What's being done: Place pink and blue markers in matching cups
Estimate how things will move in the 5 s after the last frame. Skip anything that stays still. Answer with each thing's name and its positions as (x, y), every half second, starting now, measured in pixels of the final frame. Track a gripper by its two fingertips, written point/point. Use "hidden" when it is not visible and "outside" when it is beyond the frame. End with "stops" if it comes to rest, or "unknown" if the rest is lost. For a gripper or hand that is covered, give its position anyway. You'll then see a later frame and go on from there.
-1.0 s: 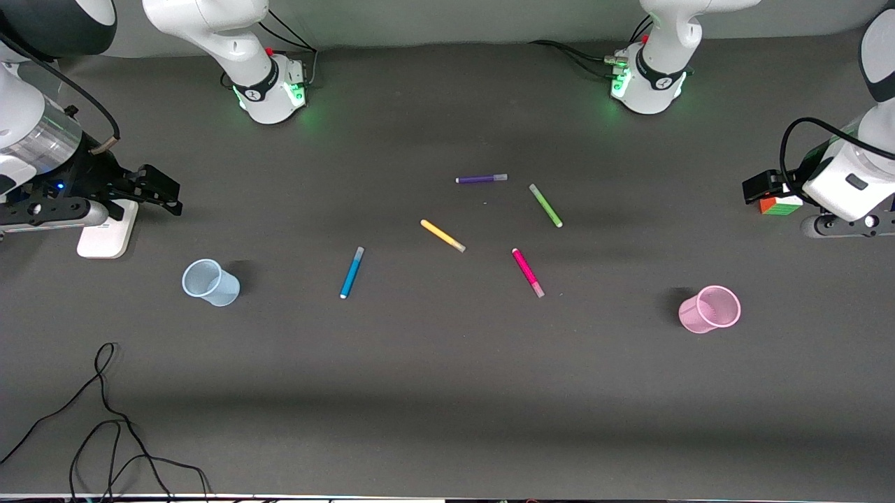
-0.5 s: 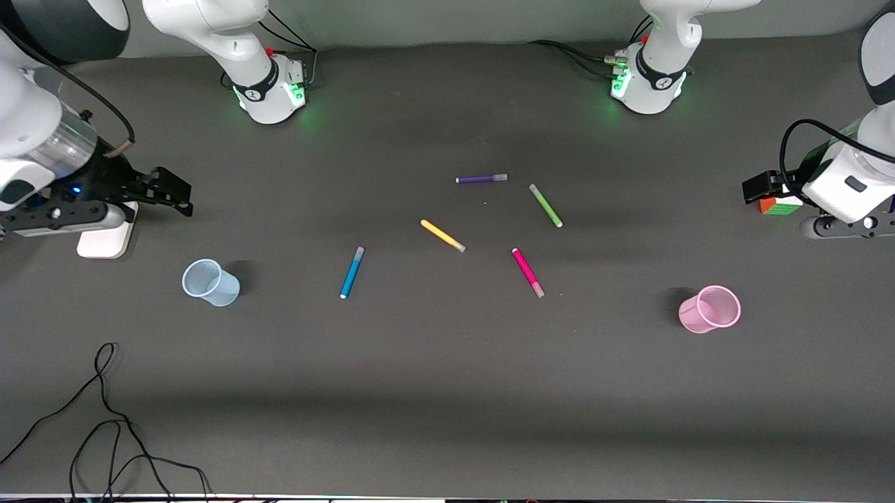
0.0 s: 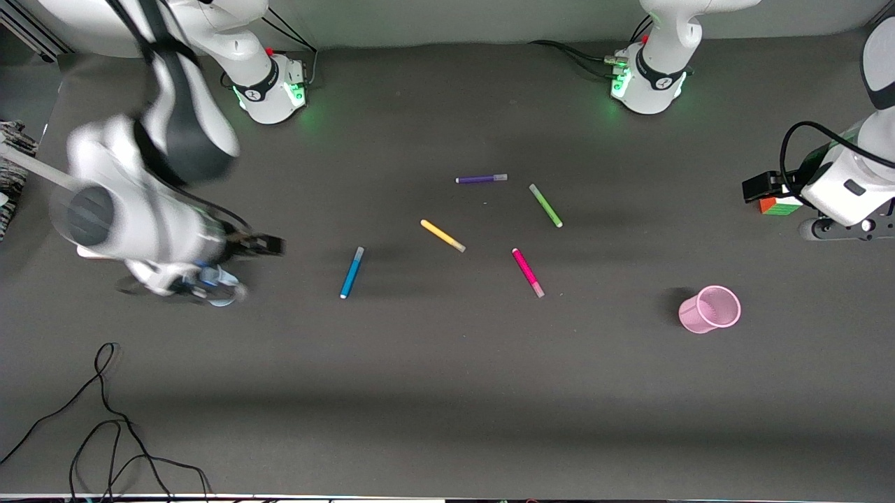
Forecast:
blue marker: (351, 272) (351, 272) (351, 272) (351, 272) (353, 274) (316, 275) hidden (157, 288) (173, 296) (186, 292) (200, 286)
pink marker: (527, 272) (527, 272) (527, 272) (527, 272) (527, 272) hidden hidden (547, 268) (662, 270) (699, 279) (717, 282)
robot's left gripper: (748, 198)/(805, 195) (663, 235)/(710, 231) (549, 280)/(587, 264) (522, 283)/(552, 262) (512, 275)/(538, 255) (509, 271)/(530, 255) (516, 265)/(522, 261) (543, 261)/(549, 257) (653, 259)/(661, 255) (697, 276)/(702, 271) (710, 275)/(714, 270)
robot's right gripper: (230, 251)/(274, 249) (314, 271)/(350, 278) (329, 281)/(358, 291) (338, 286)/(356, 293) (344, 289)/(350, 292) (301, 292)/(308, 294) (220, 298)/(229, 297) (157, 299)/(167, 297) (175, 307)/(184, 304) (186, 300)/(195, 298) (185, 297)/(205, 292)

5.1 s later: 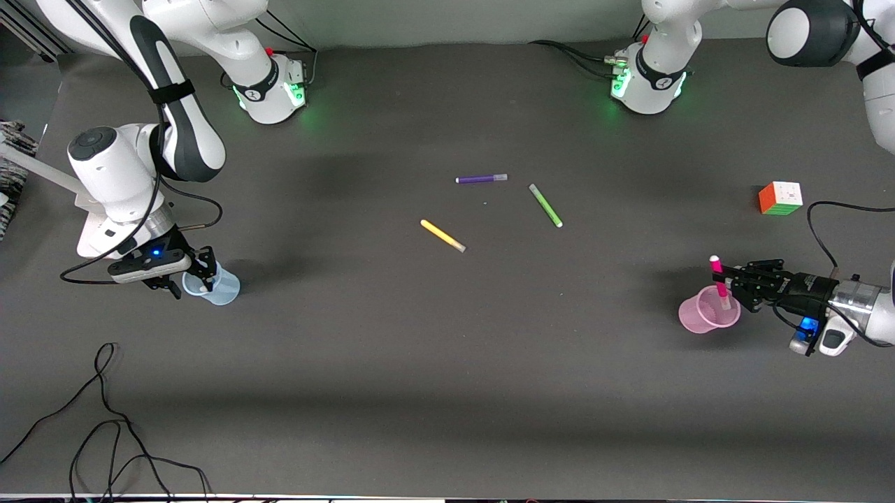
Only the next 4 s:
pink marker: (720, 282) (714, 293) (707, 305) stops
robot's left gripper: (713, 275)/(717, 270) (712, 277)/(716, 272) (711, 285)/(724, 268) (722, 291)/(758, 279) (743, 237)/(798, 231) (767, 218)/(823, 210) (780, 225)/(839, 216) stops
robot's right gripper: (180, 296)/(209, 290) (165, 287)/(208, 277) (112, 245)/(162, 235) (102, 213)/(158, 200) (84, 221)/(140, 210) (82, 220)/(144, 208) (81, 218)/(141, 209) (70, 215)/(128, 211) (65, 208)/(125, 204)

